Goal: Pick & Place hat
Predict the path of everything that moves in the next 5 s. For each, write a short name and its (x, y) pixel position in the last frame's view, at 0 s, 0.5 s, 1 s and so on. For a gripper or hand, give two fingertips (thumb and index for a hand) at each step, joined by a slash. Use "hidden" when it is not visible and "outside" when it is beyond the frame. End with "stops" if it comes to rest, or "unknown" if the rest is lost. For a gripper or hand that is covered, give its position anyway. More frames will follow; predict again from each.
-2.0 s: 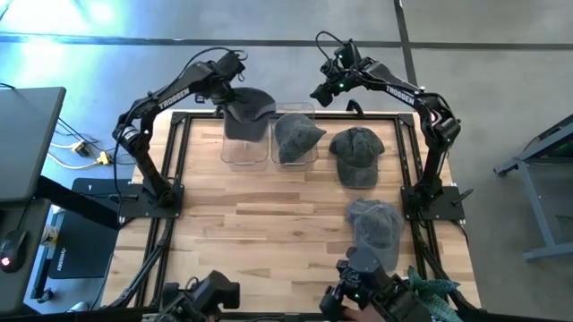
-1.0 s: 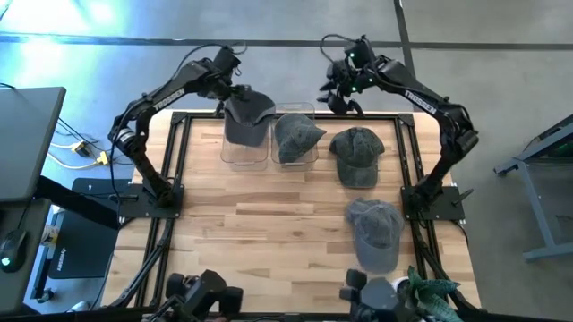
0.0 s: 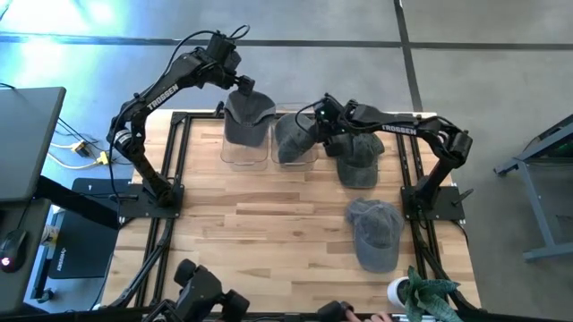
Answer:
dark green cap: (295, 137) (292, 137) (300, 116) (294, 105) (299, 99) (302, 101) stops
hand on the left: outside outside outside outside (266, 319)/(255, 308) (261, 316)/(249, 301) (254, 311)/(244, 292) (258, 304)/(247, 286) (259, 311)/(249, 297) (267, 301)/(258, 284) (276, 290)/(267, 270)
hand on the right: (346, 312)/(373, 316) (348, 316)/(355, 318) outside outside (343, 313)/(357, 307) (346, 316)/(360, 309) (346, 316)/(361, 309) (350, 314)/(364, 305) (364, 313)/(373, 304) outside outside
robot's left gripper: (235, 79)/(249, 85) (236, 77)/(250, 83) (239, 77)/(252, 82) (282, 88)/(289, 102) (288, 90)/(295, 107) (283, 82)/(294, 97) (275, 79)/(286, 91) (279, 73)/(291, 85) (284, 78)/(293, 91) (290, 95)/(296, 108) (290, 72)/(300, 85)
robot's right gripper: (317, 138)/(314, 126) (310, 127)/(310, 126) (315, 96)/(315, 96) (312, 96)/(312, 96) (316, 90)/(316, 90) (316, 100)/(316, 100) (319, 100)/(319, 100) (323, 95)/(325, 95) (333, 92)/(338, 90) (324, 99)/(328, 96) (324, 100)/(328, 97)

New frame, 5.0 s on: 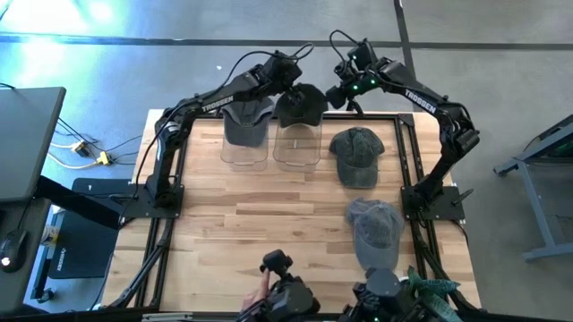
dark green cap: (302, 105) (301, 112) (302, 138) (299, 137) (296, 137) (298, 129) (302, 117) (306, 107) stops
hand on the left: (276, 290)/(267, 270) (276, 298)/(266, 280) (268, 303)/(256, 289) outside outside outside outside outside outside outside outside
hand on the right: outside outside outside outside outside outside outside (355, 307)/(366, 296) (352, 301)/(364, 289) (348, 298)/(362, 285) (344, 293)/(359, 280)
robot's left gripper: (290, 72)/(300, 85) (293, 79)/(302, 92) (289, 85)/(297, 98) (262, 88)/(271, 101) (250, 98)/(258, 110) (251, 98)/(259, 110) (259, 91)/(268, 102) (265, 88)/(273, 99) (268, 94)/(277, 102) (277, 97)/(287, 104) (279, 92)/(288, 98)
robot's right gripper: (324, 100)/(328, 97) (325, 101)/(329, 98) (321, 129)/(322, 123) (318, 152)/(311, 139) (309, 142)/(304, 132) (297, 131)/(297, 129) (319, 108)/(320, 108) (322, 94)/(322, 94) (319, 94)/(321, 93) (320, 88)/(326, 85) (319, 82)/(326, 79)

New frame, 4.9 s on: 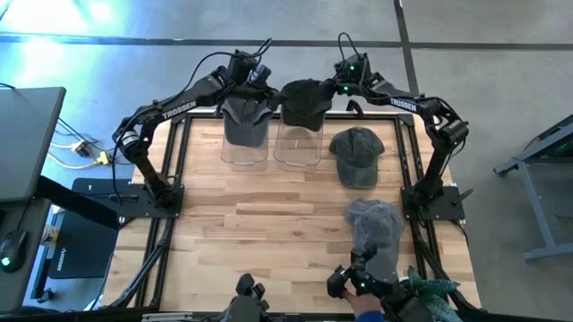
blue-grey cap: (376, 234) (376, 234) (376, 234) (376, 234) (376, 234) (376, 239) (365, 236) (338, 223) (314, 211) (299, 202) (302, 212)
hand on the right: (344, 292)/(359, 280) (345, 297)/(360, 282) (356, 308)/(367, 291) outside outside outside outside outside outside outside outside
robot's left gripper: (279, 92)/(288, 98) (280, 93)/(289, 100) (279, 99)/(288, 106) (281, 102)/(287, 111) (282, 108)/(288, 118) (289, 135)/(296, 147) (294, 160)/(302, 173) (279, 146)/(284, 164) (253, 140)/(259, 157) (290, 157)/(290, 174) (312, 183)/(306, 198)
robot's right gripper: (319, 83)/(325, 81) (316, 84)/(323, 80) (320, 76)/(328, 73) (331, 137)/(338, 129) (369, 204)/(374, 194) (370, 218)/(372, 209) (384, 236)/(381, 231) (342, 228)/(341, 227) (302, 196)/(302, 196) (299, 190)/(299, 190) (303, 200)/(302, 200)

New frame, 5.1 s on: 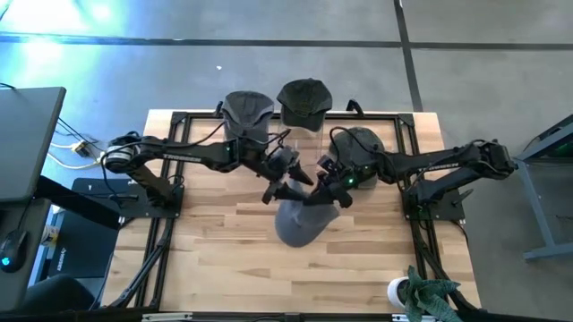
blue-grey cap: (304, 216) (295, 217) (286, 217) (280, 216) (289, 210) (294, 206) (291, 206) (290, 210) (291, 214) (295, 220) (300, 224)
robot's left gripper: (313, 188)/(305, 202) (300, 203)/(297, 206) (288, 204)/(288, 205) (286, 198)/(286, 198) (289, 190)/(289, 190) (290, 192)/(290, 192) (288, 195)/(288, 195) (286, 203)/(286, 203) (283, 202)/(283, 202) (285, 207)/(279, 211) (271, 215)/(270, 215)
robot's right gripper: (303, 201)/(303, 200) (303, 185)/(302, 184) (308, 192)/(305, 189) (320, 215)/(310, 207) (324, 209)/(312, 202) (318, 186)/(308, 181) (323, 196)/(309, 191) (320, 203)/(306, 194) (334, 209)/(325, 207) (325, 210)/(324, 210) (329, 207)/(329, 207)

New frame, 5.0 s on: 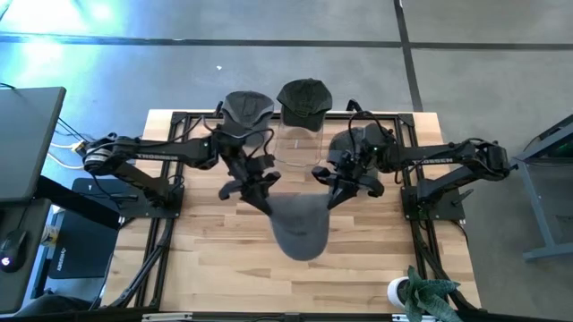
blue-grey cap: (300, 224) (301, 223) (300, 216) (285, 220) (290, 222) (292, 226) (300, 229) (322, 216) (338, 203) (325, 195) (311, 190)
robot's left gripper: (271, 215)/(270, 215) (279, 209)/(279, 209) (279, 205)/(279, 205) (280, 201)/(280, 201) (287, 203)/(287, 203) (289, 208)/(289, 208) (291, 210)/(291, 210) (289, 185)/(287, 187) (285, 145)/(285, 148) (276, 169)/(275, 172) (264, 176)/(264, 176)
robot's right gripper: (329, 207)/(329, 207) (334, 211)/(326, 210) (342, 190)/(327, 183) (321, 155)/(319, 139) (308, 186)/(305, 170) (304, 199)/(306, 189) (304, 210)/(304, 207) (312, 183)/(312, 183) (338, 183)/(338, 183) (329, 196)/(330, 195) (301, 203)/(301, 203)

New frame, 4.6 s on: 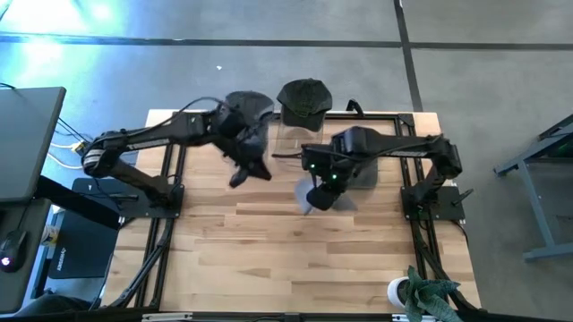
blue-grey cap: (322, 193) (308, 190) (294, 186) (289, 188) (288, 189) (267, 178) (259, 171) (262, 167) (262, 152) stops
robot's left gripper: (272, 177)/(271, 179) (266, 179)/(265, 182) (286, 170)/(286, 190) (277, 156)/(283, 176) (280, 170)/(281, 175) (256, 158)/(257, 158) (252, 146)/(252, 146) (255, 149)/(255, 149) (245, 142)/(245, 142) (245, 134)/(245, 134) (247, 130)/(247, 130)
robot's right gripper: (328, 201)/(328, 201) (296, 198)/(296, 198) (285, 186)/(285, 186) (285, 188)/(285, 188) (283, 188)/(283, 187) (286, 158)/(290, 149) (275, 177)/(281, 163) (274, 162)/(284, 152) (292, 145)/(294, 142) (282, 167)/(288, 154) (269, 160)/(279, 151)

